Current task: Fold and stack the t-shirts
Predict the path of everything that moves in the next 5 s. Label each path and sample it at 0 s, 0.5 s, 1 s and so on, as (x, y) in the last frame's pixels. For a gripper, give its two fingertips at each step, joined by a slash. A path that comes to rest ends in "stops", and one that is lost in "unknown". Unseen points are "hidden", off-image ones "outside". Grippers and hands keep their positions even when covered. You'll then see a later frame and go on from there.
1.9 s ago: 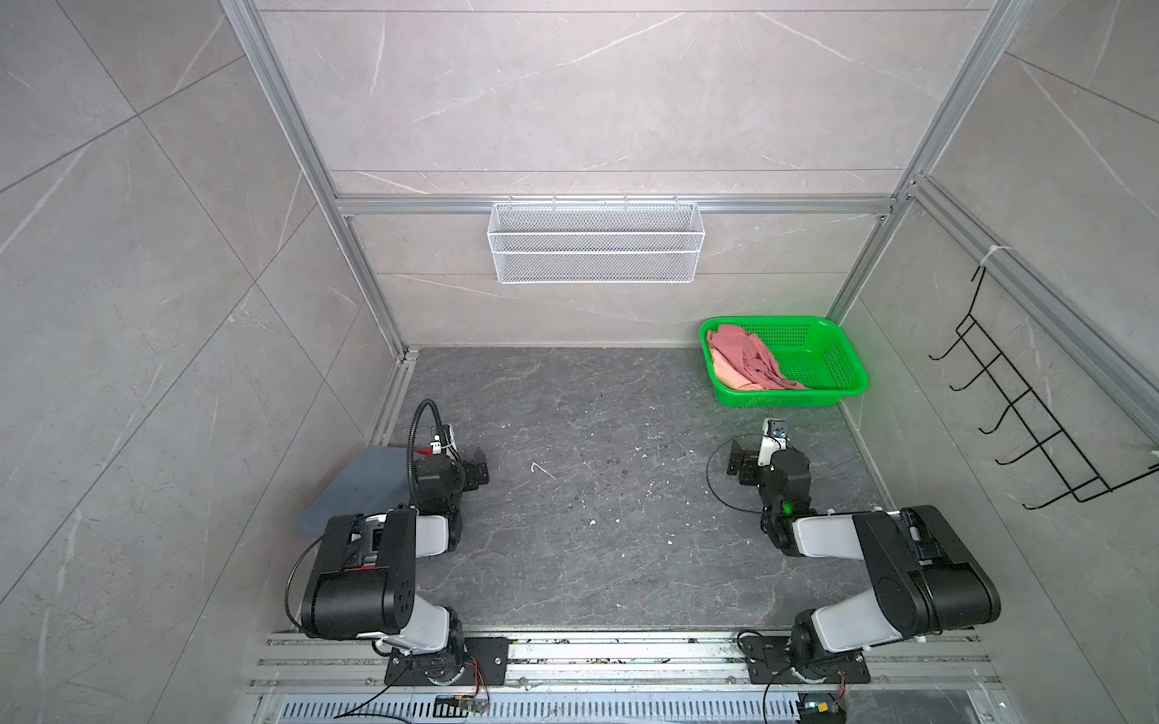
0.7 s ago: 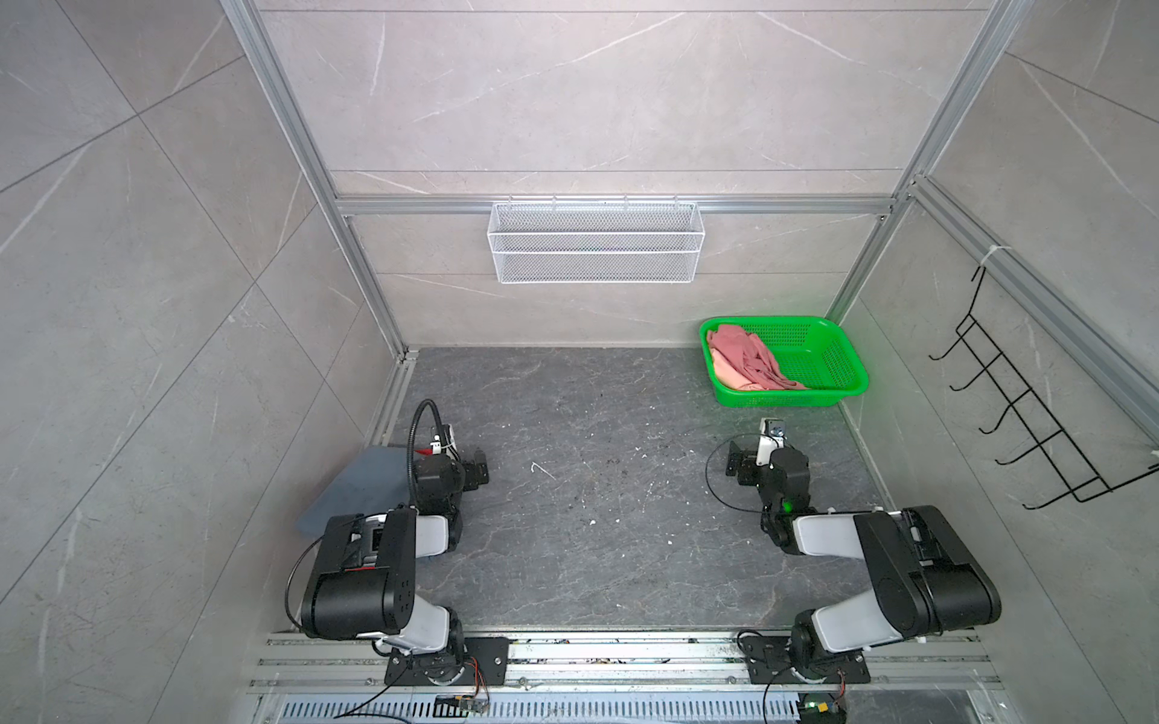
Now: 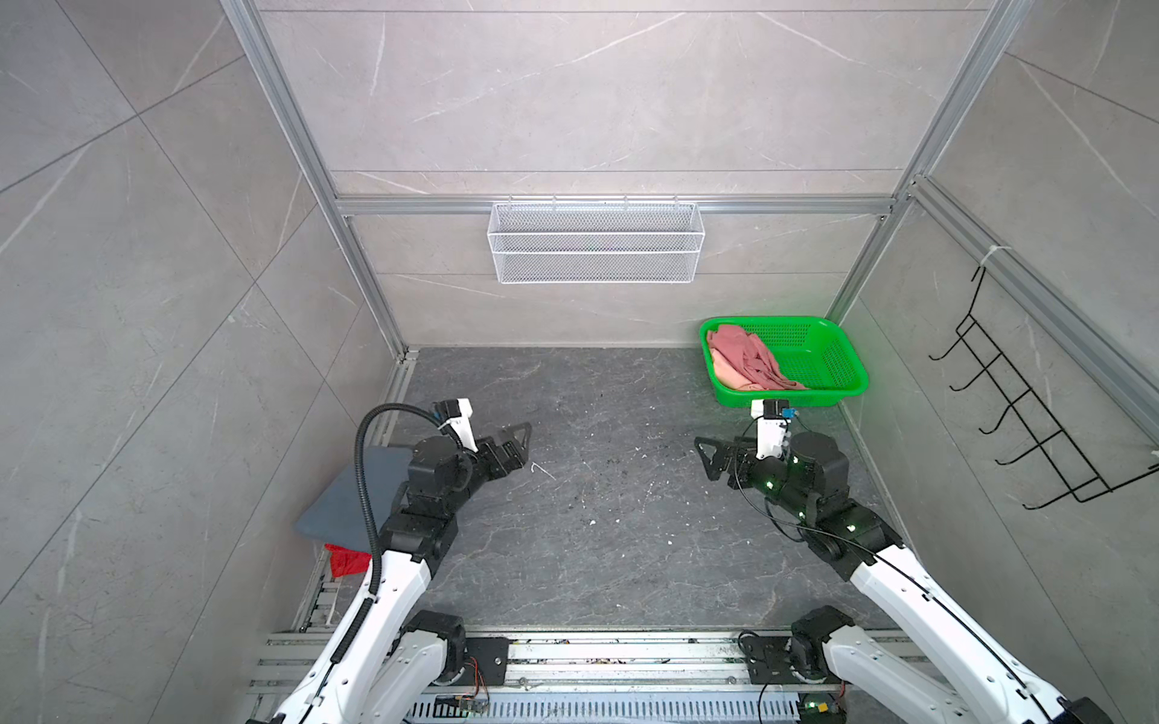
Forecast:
pink t-shirt: (750, 358) (750, 358) (750, 358) (750, 358) (750, 358) (750, 358) (740, 351) (701, 357) (646, 430) (637, 460) (637, 460)
robot's left gripper: (494, 440)/(529, 427) (556, 507)/(584, 488) (559, 490)/(590, 470) (596, 448)/(637, 446) (651, 412)/(689, 421) (670, 416)/(704, 425) (666, 420)/(701, 427) (634, 405)/(674, 411) (565, 434)/(611, 439) (541, 476)/(586, 477) (525, 464)/(555, 457)
robot's right gripper: (696, 440)/(733, 439) (632, 510)/(665, 515) (608, 497)/(646, 503) (656, 419)/(700, 429) (727, 357)/(765, 371) (724, 342)/(745, 350) (736, 336)/(737, 336) (708, 282)/(710, 282) (684, 330)/(708, 335) (671, 404)/(700, 410) (648, 415)/(675, 421)

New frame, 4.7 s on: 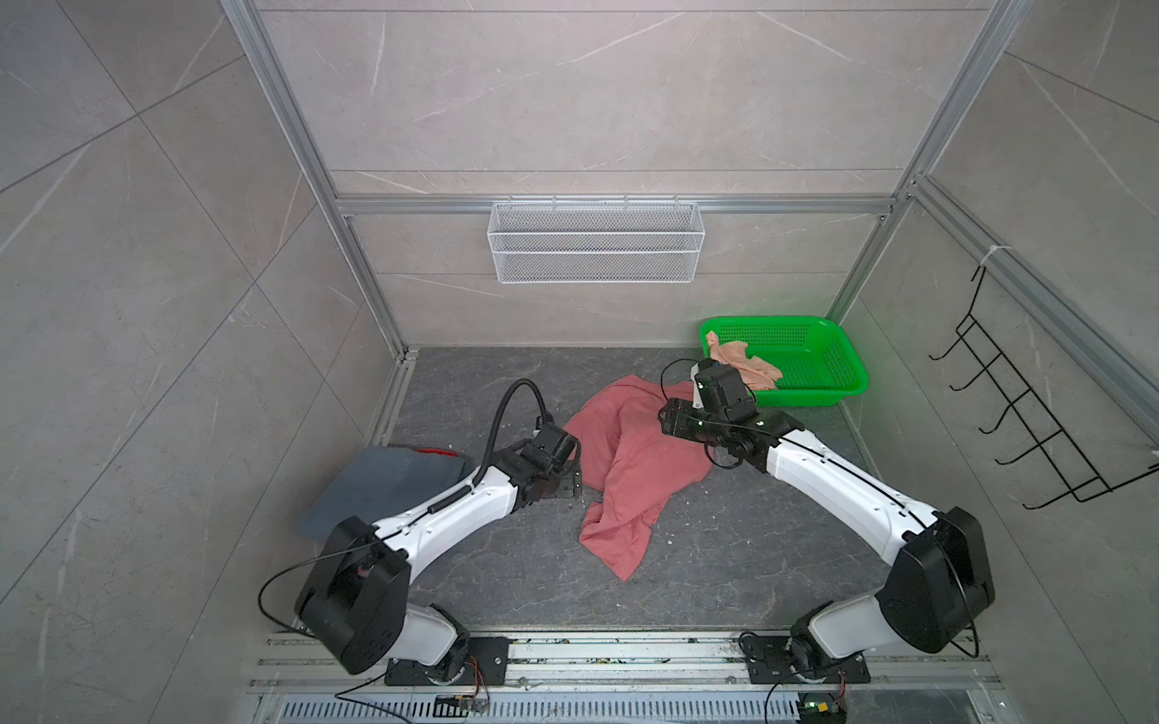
pink t-shirt: (637, 460) (637, 460) (637, 460) (635, 466) (632, 470) (631, 472) (627, 474) (638, 472) (652, 470) (666, 467) (679, 453)
robot's left gripper: (535, 480)/(573, 478) (531, 458)/(557, 451) (545, 458)/(553, 456) (549, 473)/(550, 473) (549, 499)/(550, 499) (545, 505)/(547, 504) (537, 504)/(542, 502) (518, 502)/(542, 494) (520, 519)/(548, 511) (587, 531)/(619, 532) (629, 533)/(631, 533)
robot's right gripper: (659, 414)/(687, 420) (643, 415)/(670, 421) (632, 417)/(658, 421) (588, 424)/(614, 431) (546, 464)/(574, 470) (537, 482)/(563, 485) (538, 487)/(549, 487) (547, 469)/(549, 469) (636, 367)/(637, 367) (761, 358)/(762, 359) (777, 367)/(779, 367)

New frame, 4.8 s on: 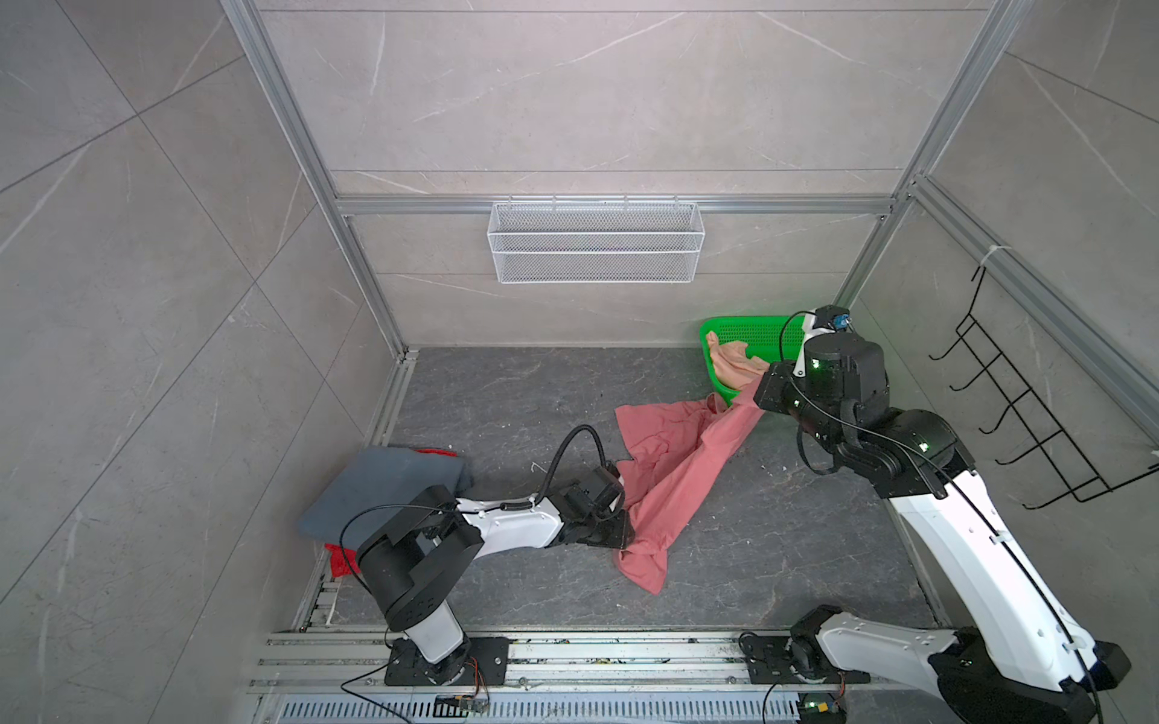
pink t-shirt: (675, 467) (686, 424) (680, 416) (636, 399) (583, 363) (587, 456) stops
robot's left gripper: (617, 535)/(634, 537) (608, 473)/(609, 474) (489, 405)/(491, 405) (503, 396)/(505, 396) (535, 406)/(549, 409) (584, 442)/(620, 448) (541, 463)/(574, 458) (553, 479)/(581, 469) (582, 499)/(606, 490) (595, 496)/(596, 495) (555, 488)/(556, 488)
robot's right gripper: (772, 367)/(774, 367) (790, 340)/(792, 340) (881, 285)/(882, 285) (678, 263)/(679, 264) (676, 256)/(698, 262) (683, 323)/(716, 334) (631, 454)/(661, 459) (622, 502)/(651, 509) (622, 503)/(635, 506) (630, 501)/(633, 502) (661, 476)/(663, 477)

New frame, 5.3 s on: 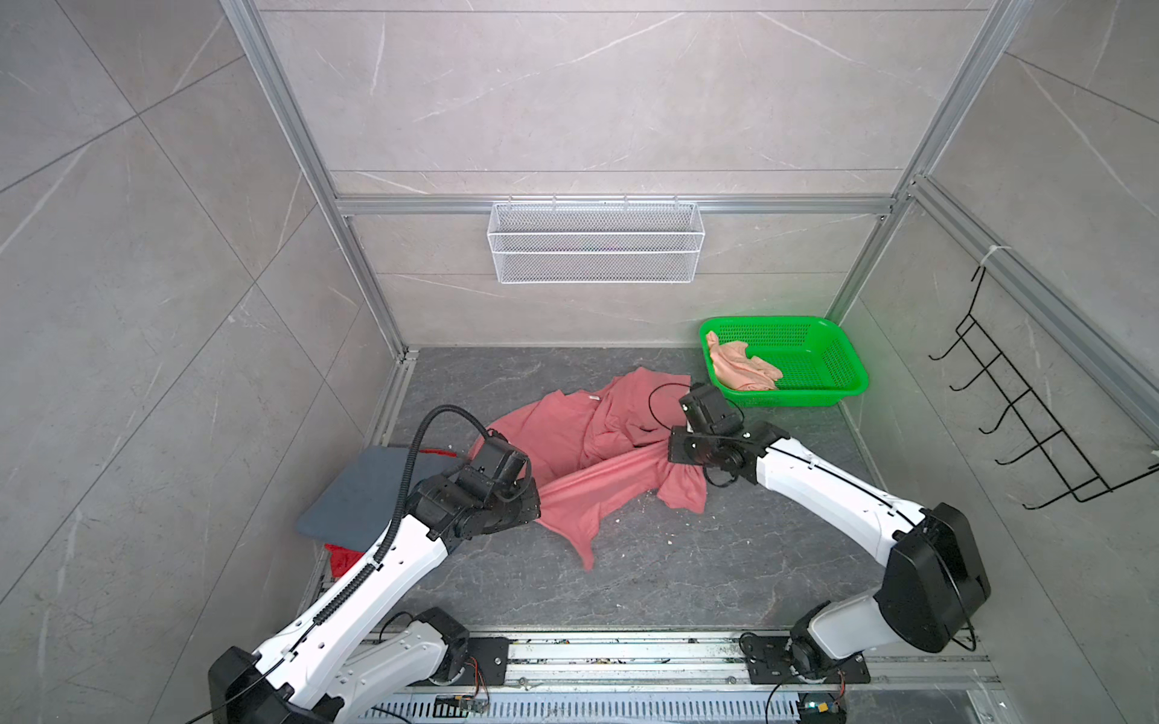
pink t-shirt: (594, 453) (596, 456) (593, 456) (591, 453) (583, 451) (560, 456) (551, 458) (550, 458) (547, 458) stops
robot's left gripper: (529, 506)/(531, 505) (519, 504)/(549, 497) (527, 468)/(553, 460) (523, 480)/(547, 470) (533, 495)/(553, 481) (551, 526)/(573, 511) (511, 545)/(536, 530) (504, 566)/(530, 550) (506, 562)/(531, 545) (504, 550)/(528, 533) (485, 549)/(511, 530)
robot's right gripper: (677, 444)/(678, 445) (671, 409)/(698, 410) (639, 472)/(663, 477) (625, 473)/(648, 478) (603, 432)/(623, 437) (575, 399)/(595, 402) (652, 437)/(677, 446) (642, 451)/(664, 460) (643, 464)/(645, 464) (573, 448)/(579, 447) (582, 456)/(607, 455)

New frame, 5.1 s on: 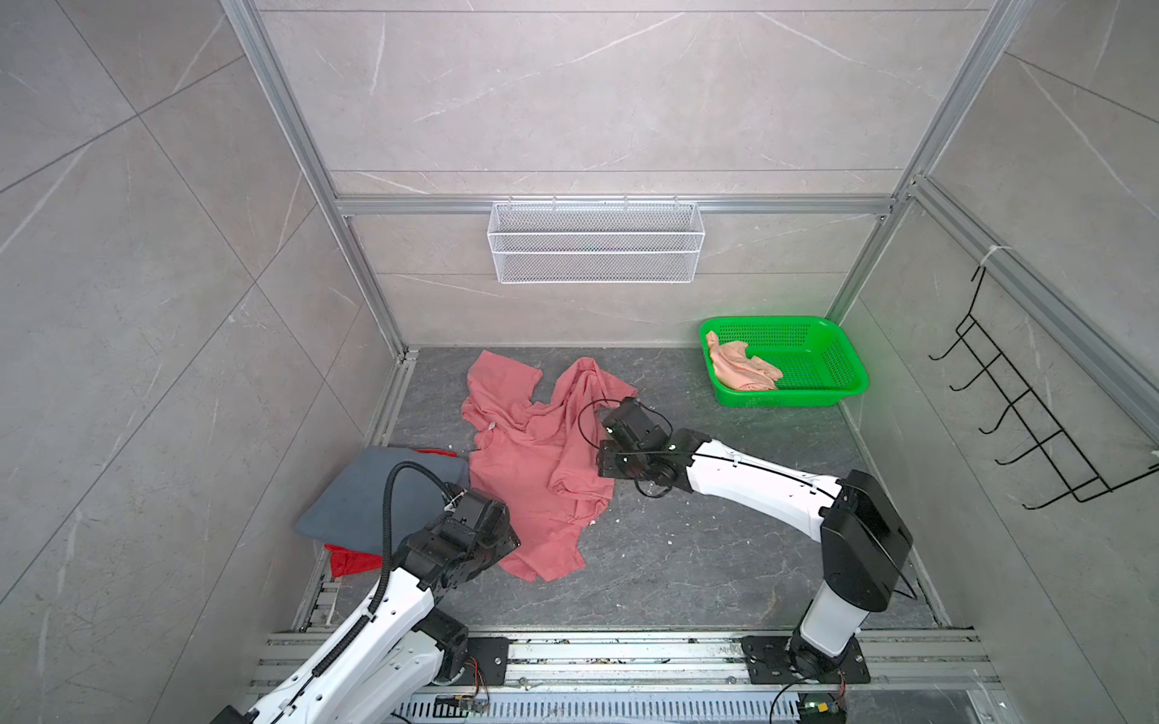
pink t-shirt: (540, 460) (540, 460) (542, 460) (549, 460) (556, 460) (562, 460) (566, 460) (573, 460) (590, 459) (609, 457) (616, 448)
robot's left gripper: (485, 551)/(511, 532) (491, 551)/(517, 534) (491, 549)/(517, 531) (487, 555)/(514, 537) (495, 580)/(517, 563) (507, 593)/(529, 576) (524, 579)/(542, 566) (537, 574)/(538, 574) (505, 521)/(506, 520) (409, 428)/(410, 428) (455, 285)/(457, 285)
robot's right gripper: (596, 460)/(621, 461) (601, 485)/(622, 494) (598, 485)/(616, 499) (620, 488)/(621, 488) (665, 478)/(666, 479) (690, 479)/(691, 480) (699, 485)/(700, 485) (713, 486)/(715, 487) (729, 462)/(730, 462) (818, 391)/(819, 391) (730, 289)/(731, 289)

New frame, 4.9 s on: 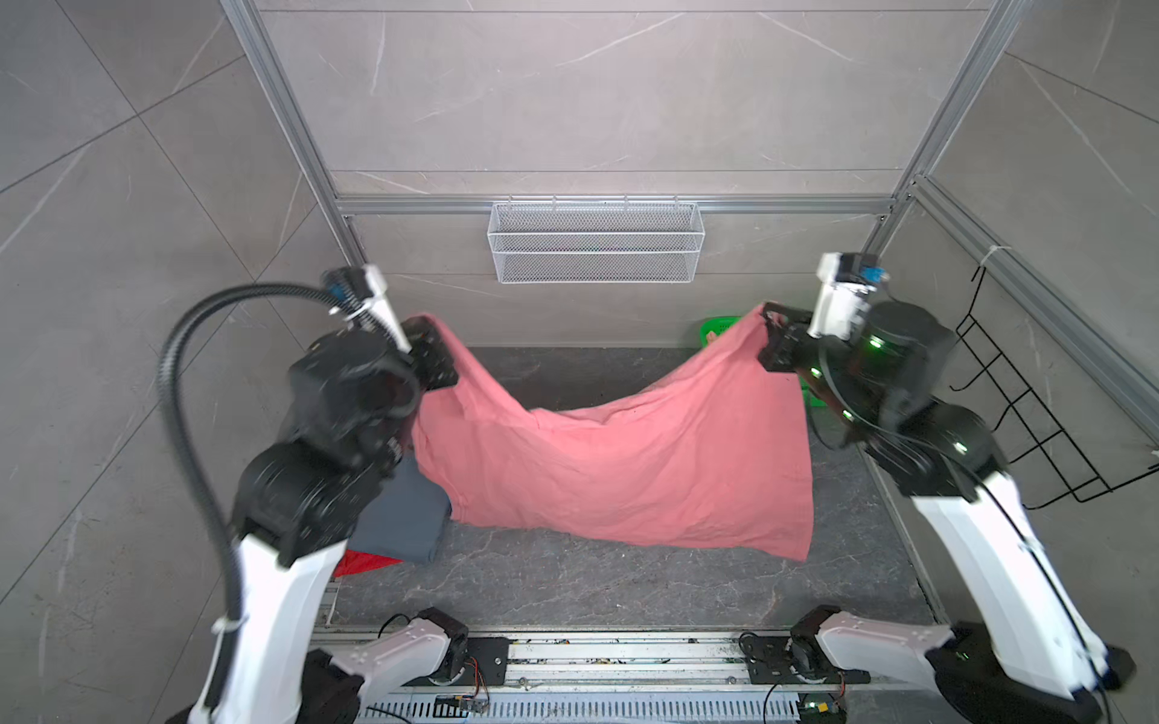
pink t-shirt: (625, 456) (594, 440) (574, 447) (564, 453) (612, 449) (657, 454) (589, 411) (583, 359) (583, 421) (583, 434) (585, 453)
robot's left gripper: (428, 322)/(429, 321) (452, 229)/(453, 229) (426, 365)/(427, 365) (471, 541)/(472, 540) (449, 470)/(450, 469) (255, 366)/(257, 366) (442, 217)/(444, 216) (372, 271)/(374, 270) (459, 503)/(460, 503) (460, 548)/(461, 547) (439, 556)/(440, 555)
robot's right gripper: (765, 306)/(766, 306) (748, 202)/(750, 202) (774, 362)/(776, 362) (719, 486)/(721, 487) (764, 419)/(765, 420) (908, 289)/(909, 289) (739, 228)/(741, 228) (796, 277)/(798, 277) (710, 475)/(711, 475) (719, 493)/(720, 494) (744, 509)/(745, 509)

